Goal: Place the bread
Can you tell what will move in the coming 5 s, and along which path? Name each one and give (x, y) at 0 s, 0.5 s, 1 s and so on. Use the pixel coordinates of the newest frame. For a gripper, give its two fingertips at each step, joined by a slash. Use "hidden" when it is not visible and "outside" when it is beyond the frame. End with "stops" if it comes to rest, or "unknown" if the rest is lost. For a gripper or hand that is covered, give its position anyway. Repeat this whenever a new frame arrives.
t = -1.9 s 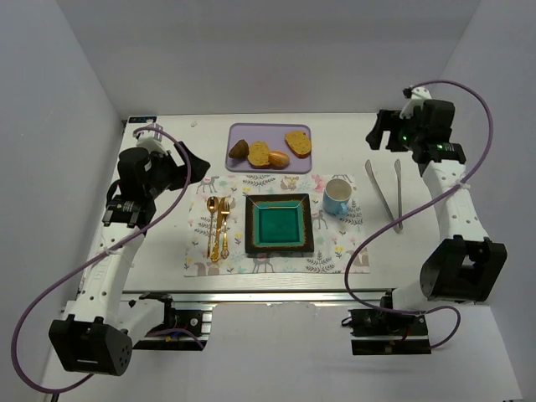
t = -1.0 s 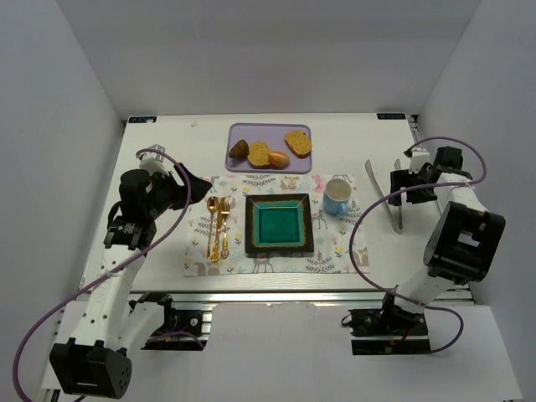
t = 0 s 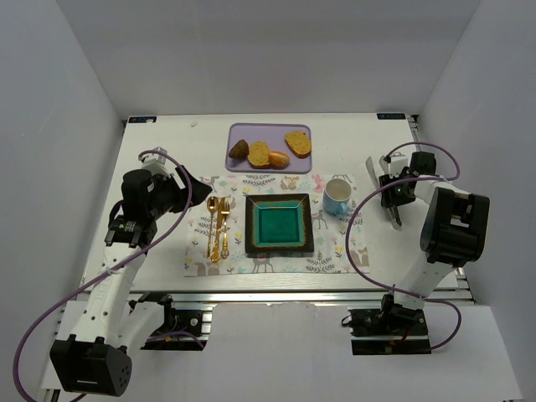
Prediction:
metal tongs: (385, 190) (382, 156) (355, 146) (318, 146) (312, 151) (306, 157) (304, 160) (304, 163) (304, 161) (297, 195) (292, 212)
small oval bread roll: (279, 158) (279, 158) (279, 158) (279, 158) (279, 158) (279, 158) (279, 158) (281, 161) (280, 156) (270, 194) (264, 215)
robot's right gripper: (383, 204)/(395, 201) (384, 183)/(389, 181) (354, 148)/(363, 144) (320, 155)/(327, 150) (315, 161)/(321, 156) (307, 167)/(314, 158) (308, 169)/(316, 160) (308, 172)/(312, 167) (310, 165)/(314, 160) (305, 211)/(306, 205) (303, 222)/(306, 210)

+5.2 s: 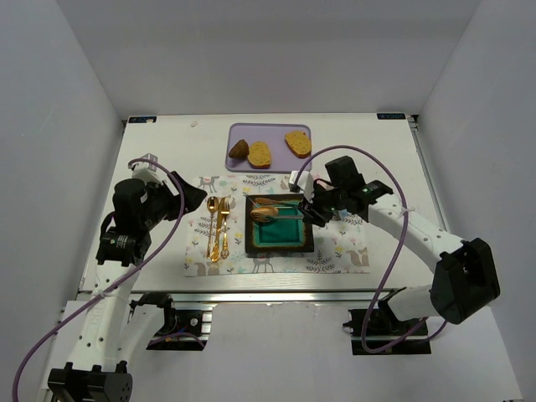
metal tongs: (291, 211) (295, 178) (316, 147) (316, 148) (313, 151) (309, 152) (309, 142) (315, 186) (318, 214) (319, 218) (348, 175)
yellow bread slice: (298, 143) (298, 143) (298, 143) (298, 143) (298, 143) (296, 142) (292, 130) (284, 172) (283, 203) (284, 210) (284, 210)
robot's right gripper: (303, 221)/(306, 209) (301, 188)/(306, 180) (317, 154)/(324, 151) (317, 157)/(325, 152) (314, 161)/(322, 155) (316, 160)/(320, 156) (315, 151)/(318, 148) (322, 188)/(325, 183) (327, 225)/(329, 220) (327, 227)/(330, 218) (334, 190)/(338, 185)

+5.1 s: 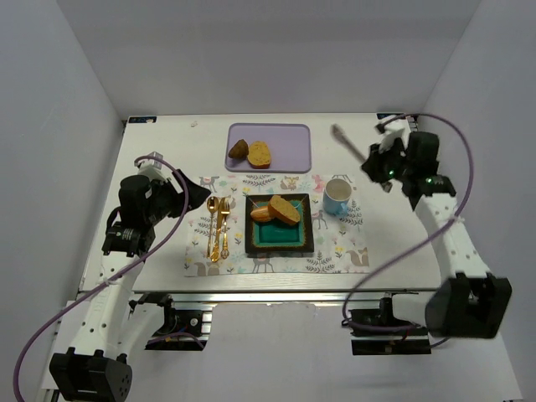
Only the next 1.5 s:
metal tongs: (360, 157) (396, 180) (392, 191) (393, 192)
robot's right gripper: (362, 166)/(367, 164) (394, 189)/(400, 190) (383, 203)/(407, 204) (394, 161)/(421, 159)

